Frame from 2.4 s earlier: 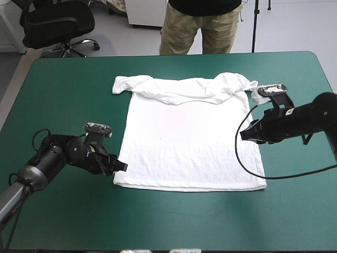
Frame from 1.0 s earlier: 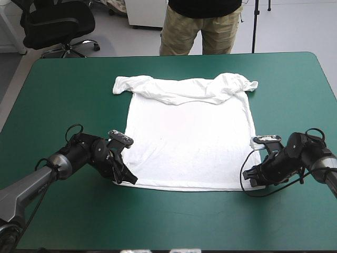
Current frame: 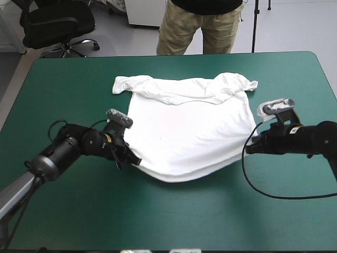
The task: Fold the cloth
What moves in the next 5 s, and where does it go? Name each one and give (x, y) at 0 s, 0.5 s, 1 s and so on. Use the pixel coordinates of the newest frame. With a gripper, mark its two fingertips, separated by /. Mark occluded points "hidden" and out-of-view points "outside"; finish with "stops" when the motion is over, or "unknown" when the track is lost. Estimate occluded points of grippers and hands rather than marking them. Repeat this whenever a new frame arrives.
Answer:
white T-shirt: (187, 124) (198, 98) (185, 89) (183, 100) (178, 60) (164, 51) (173, 104) (173, 134) (173, 140) (173, 143) (173, 143)
left gripper: (131, 163)/(130, 164) (100, 61)/(99, 63) (50, 0)/(48, 3) (84, 2)/(82, 5) outside (87, 20)/(86, 22) (101, 139)/(99, 140) (95, 192)/(93, 194) (94, 204)/(93, 206) (106, 164)/(101, 181) (116, 113)/(114, 128)
right gripper: (252, 147)/(253, 149) (276, 60)/(277, 62) (316, 5)/(318, 7) (301, 0)/(302, 0) outside (244, 23)/(245, 25) (252, 142)/(253, 143) (252, 195)/(254, 197) (252, 203)/(253, 205) (248, 173)/(255, 192) (248, 150)/(254, 169)

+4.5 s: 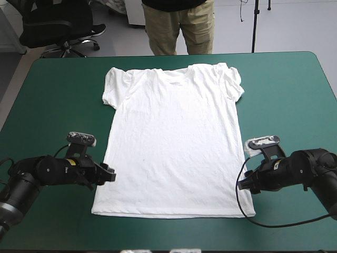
white T-shirt: (173, 143) (173, 143) (173, 143) (173, 143) (173, 143) (173, 143) (173, 143) (174, 141) (171, 112) (168, 77) (166, 54)
left gripper: (105, 167)/(100, 184) (116, 115)/(114, 129) (119, 111)/(116, 124) (119, 117)/(118, 122) (119, 119)/(118, 121) (119, 119)/(118, 121) (119, 119)/(118, 121) (115, 105)/(114, 107) (107, 75)/(106, 77) (99, 41)/(98, 43) (93, 27)/(92, 29)
right gripper: (247, 174)/(255, 193) (249, 151)/(254, 169) (246, 149)/(252, 168) (245, 144)/(251, 163) (237, 127)/(242, 143) (227, 106)/(231, 119) (232, 112)/(234, 116) (237, 99)/(238, 101) (238, 73)/(239, 75) (239, 44)/(240, 46) (240, 33)/(241, 35)

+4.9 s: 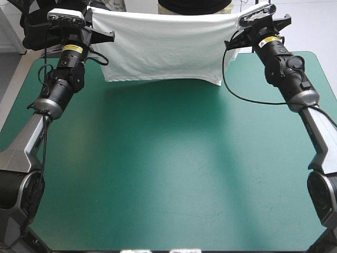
white T-shirt: (165, 47) (169, 84) (171, 118) (172, 132) (173, 137) (173, 138) (173, 138) (173, 138) (172, 138) stops
left gripper: (92, 14)/(91, 16) (101, 87)/(100, 89) (101, 141)/(100, 142) (99, 152)/(96, 158) (100, 147)/(94, 161) (106, 134)/(101, 151) (108, 131)/(103, 148) (108, 132)/(103, 149) (107, 133)/(102, 150) (102, 134)/(97, 151) (94, 135)/(89, 151)
right gripper: (240, 20)/(241, 22) (240, 92)/(241, 93) (244, 149)/(245, 150) (247, 157)/(250, 164) (252, 147)/(258, 163) (252, 132)/(258, 148) (249, 122)/(253, 137) (249, 127)/(252, 134) (228, 131)/(230, 133) (205, 131)/(209, 137) (195, 128)/(203, 141)

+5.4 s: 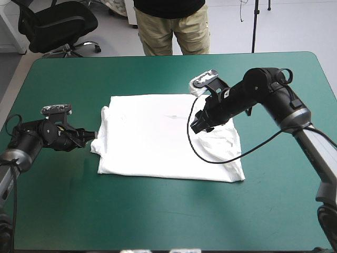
left gripper: (87, 132)/(84, 147) (102, 131)/(100, 144) (100, 130)/(99, 135) (118, 138)/(117, 140) (136, 148)/(132, 154) (113, 137)/(105, 154) (108, 157)/(102, 171) (107, 169)/(103, 174) (106, 171)/(104, 174) (105, 171)/(103, 173) (103, 165)/(102, 167)
right gripper: (198, 115)/(209, 131) (200, 116)/(210, 132) (200, 116)/(210, 132) (200, 115)/(211, 132) (209, 113)/(220, 129) (233, 121)/(243, 138) (254, 160)/(260, 178) (251, 166)/(256, 183) (246, 173)/(249, 182) (241, 177)/(243, 180) (246, 168)/(248, 170)

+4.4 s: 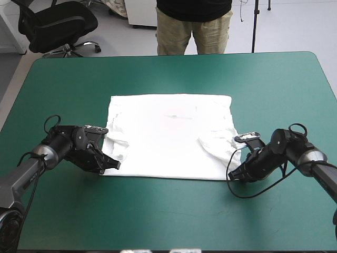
white T-shirt: (172, 138) (172, 138) (172, 136) (173, 125) (172, 123) (170, 120) (170, 119) (170, 119) (170, 119) (169, 119) (163, 118)
left gripper: (105, 172)/(104, 174) (104, 166)/(102, 168) (105, 150)/(104, 152) (116, 113)/(115, 115) (116, 108)/(115, 110) (112, 92)/(110, 104) (139, 97)/(133, 111) (164, 116)/(159, 124) (166, 126)/(164, 128) (165, 123)/(163, 125) (145, 103)/(143, 105)
right gripper: (241, 179)/(242, 181) (246, 169)/(247, 171) (246, 151)/(247, 153) (233, 112)/(234, 114) (229, 104)/(230, 106) (236, 91)/(239, 103) (253, 91)/(258, 108) (250, 101)/(255, 118) (231, 111)/(232, 124) (226, 114)/(227, 121) (211, 110)/(213, 112)

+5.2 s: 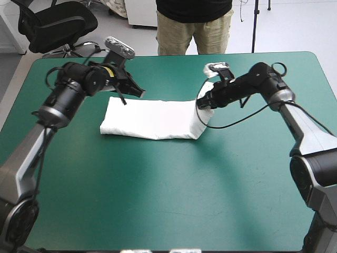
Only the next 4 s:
white T-shirt: (160, 117) (140, 116) (136, 117) (135, 119) (134, 121) (134, 121) (134, 121) (138, 121) (146, 120)
left gripper: (131, 90)/(129, 92) (78, 91)/(76, 93) (74, 96)/(73, 98) (79, 97)/(77, 99) stops
right gripper: (203, 105)/(204, 107) (144, 109)/(145, 111) (127, 111)/(128, 113) (115, 111)/(121, 116) (130, 110)/(139, 119) (172, 109)/(175, 119) (165, 119)/(165, 126) (162, 125)/(162, 129) (173, 121)/(174, 124)

